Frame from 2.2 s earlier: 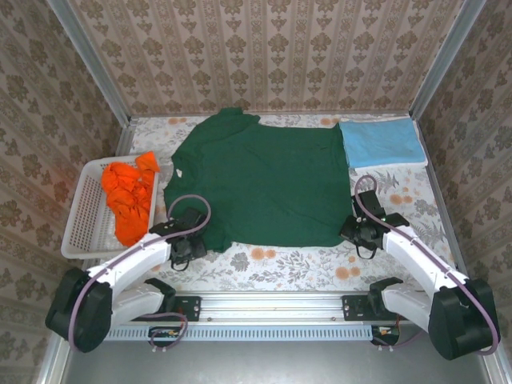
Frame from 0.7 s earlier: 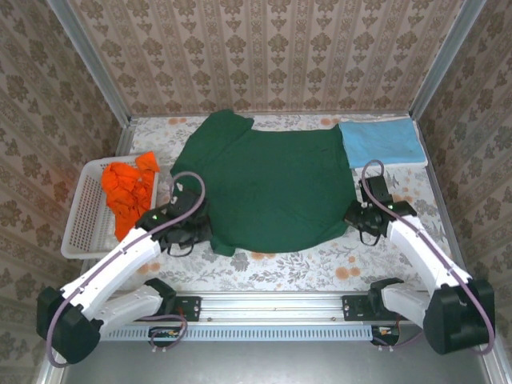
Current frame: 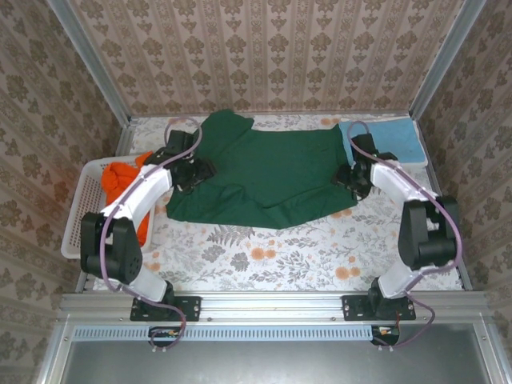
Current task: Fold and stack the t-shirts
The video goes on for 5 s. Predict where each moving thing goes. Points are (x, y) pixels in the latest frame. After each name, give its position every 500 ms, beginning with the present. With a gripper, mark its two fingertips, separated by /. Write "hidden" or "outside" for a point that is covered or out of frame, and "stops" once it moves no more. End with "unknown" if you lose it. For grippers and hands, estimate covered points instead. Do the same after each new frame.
robot's left gripper: (196, 181)/(211, 173) (203, 197)/(215, 188) (202, 196)/(213, 186) (197, 199)/(209, 189) (194, 200)/(207, 191) (194, 198)/(207, 190) (193, 197)/(207, 189) (200, 198)/(209, 194) (197, 208)/(205, 205) (198, 209)/(202, 207) (200, 208)/(200, 208)
robot's right gripper: (336, 183)/(353, 191) (332, 188)/(342, 196) (332, 177)/(340, 186) (328, 166)/(336, 175) (320, 169)/(329, 176) (322, 172)/(327, 176) (325, 176)/(326, 176) (328, 178)/(328, 178) (325, 192)/(325, 193) stops

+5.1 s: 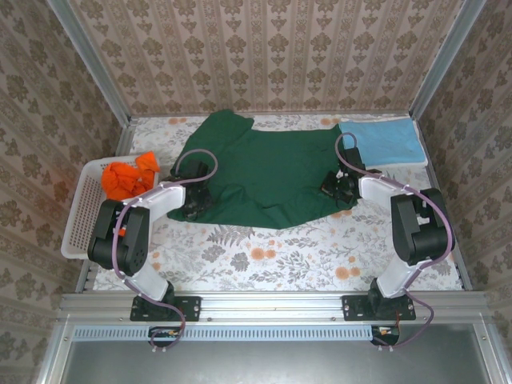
dark green t-shirt: (262, 174) (262, 174) (260, 178) (260, 191) (261, 194) (261, 184) (261, 178) stops
robot's left gripper: (200, 208)/(200, 208) (198, 194)/(198, 194) (183, 222)/(183, 222) (178, 255)/(178, 255) (183, 257)/(183, 257) (190, 196)/(190, 196) (193, 169)/(193, 169) (180, 160)/(189, 153) (200, 201)/(207, 197) (188, 220)/(196, 216) (183, 220)/(194, 214)
robot's right gripper: (324, 191)/(325, 191) (329, 188)/(329, 189) (345, 209)/(346, 210) (357, 238)/(357, 238) (359, 247)/(360, 247) (359, 220)/(359, 220) (358, 202)/(359, 203) (362, 194)/(373, 205) (341, 206)/(346, 210) (341, 218)/(347, 222) (342, 216)/(352, 224)

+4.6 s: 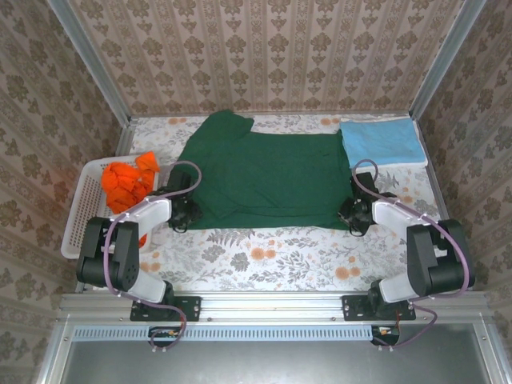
robot's left gripper: (187, 221)/(195, 217) (181, 220)/(192, 214) (180, 218)/(190, 213) (182, 220)/(191, 216) (182, 232)/(191, 228) (178, 224)/(188, 219) (184, 219)/(185, 219) (180, 225)/(181, 225) stops
robot's right gripper: (342, 217)/(348, 223) (342, 215)/(354, 224) (341, 226)/(342, 227) (341, 229)/(342, 229) (346, 233)/(348, 234) (349, 224)/(362, 230) (243, 211)/(254, 209) (211, 224)/(221, 219) (214, 228)/(222, 224) (219, 225)/(220, 224) (222, 218)/(223, 218)

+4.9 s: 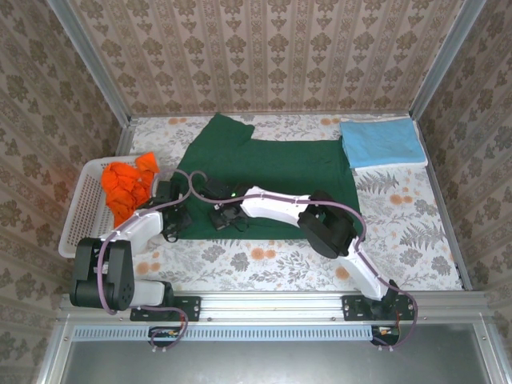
robot's left gripper: (180, 224)/(180, 224) (180, 224)/(180, 224) (180, 224)/(180, 224) (180, 224)/(180, 224) (178, 223)/(180, 222) (206, 208)/(210, 207) (203, 224)/(207, 224) (200, 233)/(202, 232) (195, 241)/(200, 240) (185, 180)/(200, 176) (194, 122)/(214, 116)
robot's right gripper: (221, 220)/(222, 220) (229, 206)/(229, 206) (239, 195)/(240, 195) (245, 182)/(251, 182) (275, 182)/(289, 184) (314, 222)/(327, 226) (341, 230)/(347, 235) (343, 235)/(350, 241) (344, 241)/(352, 248) (335, 202)/(351, 215) (326, 185)/(344, 195)

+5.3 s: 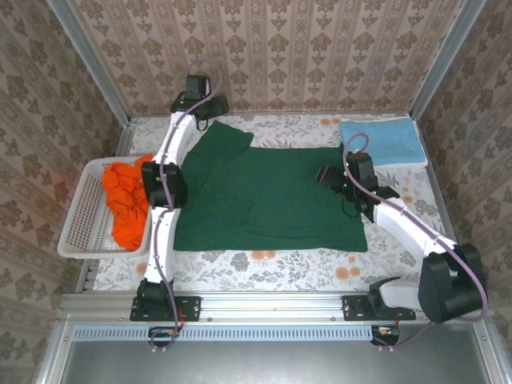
robot's left gripper: (206, 112)/(223, 106) (205, 120)/(219, 116) (207, 129)/(221, 124) (207, 132)/(216, 130) (211, 134)/(211, 133) (213, 134)/(213, 134) (214, 134)/(214, 134) (214, 134)/(214, 134) (214, 134)/(214, 134) (215, 134)/(215, 134) (213, 127)/(213, 127)
robot's right gripper: (323, 174)/(343, 182) (316, 163)/(336, 170) (317, 161)/(336, 169) (321, 157)/(340, 165) (327, 146)/(345, 151) (330, 142)/(344, 145) (333, 145)/(344, 146) (336, 144)/(347, 145) (337, 145)/(345, 145) (340, 145)/(341, 145) (339, 141)/(339, 141)

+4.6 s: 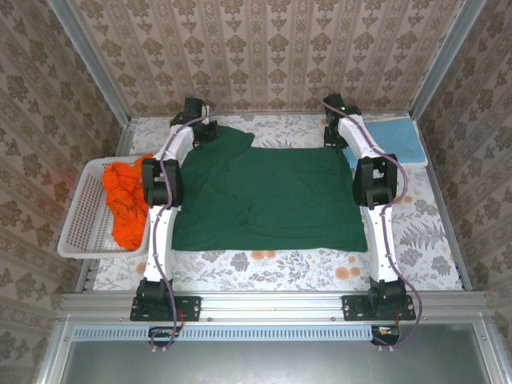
dark green t-shirt: (262, 194) (262, 194) (263, 197) (264, 204) (264, 208) stops
robot's left gripper: (214, 135)/(214, 135) (214, 123)/(214, 123) (209, 143)/(209, 143) (197, 154)/(197, 154) (185, 160)/(185, 160) (171, 178)/(183, 177) (192, 150)/(210, 149) (204, 168)/(222, 168) (191, 177)/(201, 177) (180, 179)/(190, 179) (191, 163)/(203, 162)
robot's right gripper: (339, 145)/(340, 145) (339, 141)/(340, 141) (354, 162)/(355, 162) (357, 168)/(358, 168) (356, 176)/(357, 176) (355, 192)/(360, 196) (353, 181)/(358, 187) (318, 179)/(325, 182) (321, 177)/(331, 181) (324, 175)/(335, 181) (302, 166)/(316, 171)

